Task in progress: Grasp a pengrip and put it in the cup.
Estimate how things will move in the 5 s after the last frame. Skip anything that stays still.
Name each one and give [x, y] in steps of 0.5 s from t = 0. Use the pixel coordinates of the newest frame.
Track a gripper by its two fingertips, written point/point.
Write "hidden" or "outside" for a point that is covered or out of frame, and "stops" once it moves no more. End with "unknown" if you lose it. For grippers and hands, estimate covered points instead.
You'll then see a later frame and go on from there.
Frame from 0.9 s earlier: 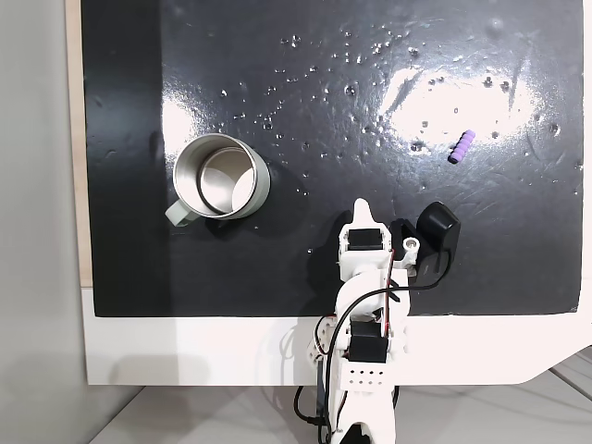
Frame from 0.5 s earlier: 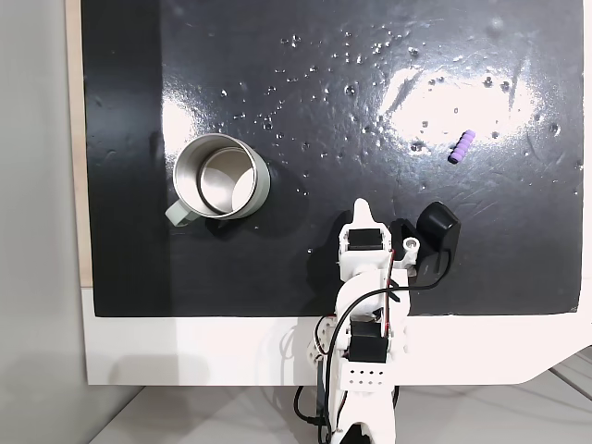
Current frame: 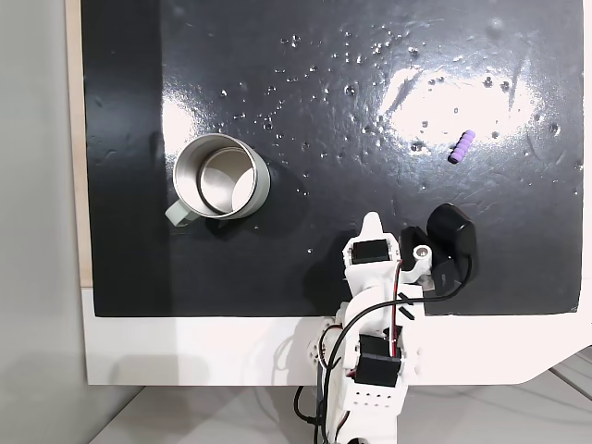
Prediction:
gripper: [382, 214]/[382, 214] [442, 222]/[441, 218] [498, 196]/[485, 168] [516, 150]/[490, 119] [483, 137]/[449, 113] [466, 160]/[431, 141] [487, 154]/[451, 136] [479, 153]/[453, 141] [476, 148]/[474, 147] [440, 139]/[439, 138] [334, 153]/[333, 151]

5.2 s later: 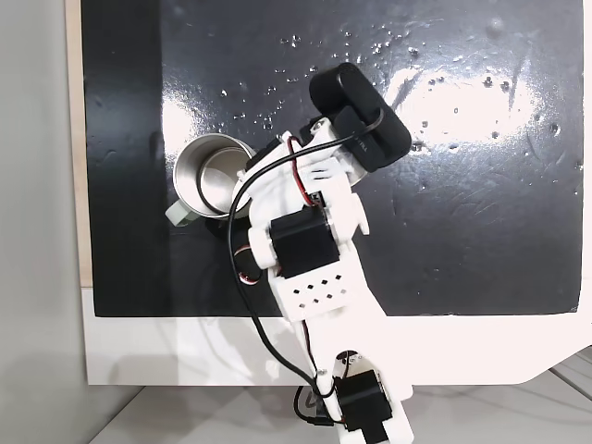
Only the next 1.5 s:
gripper: [290, 160]/[289, 159] [236, 169]/[235, 168] [226, 174]/[217, 162] [227, 173]/[200, 137]

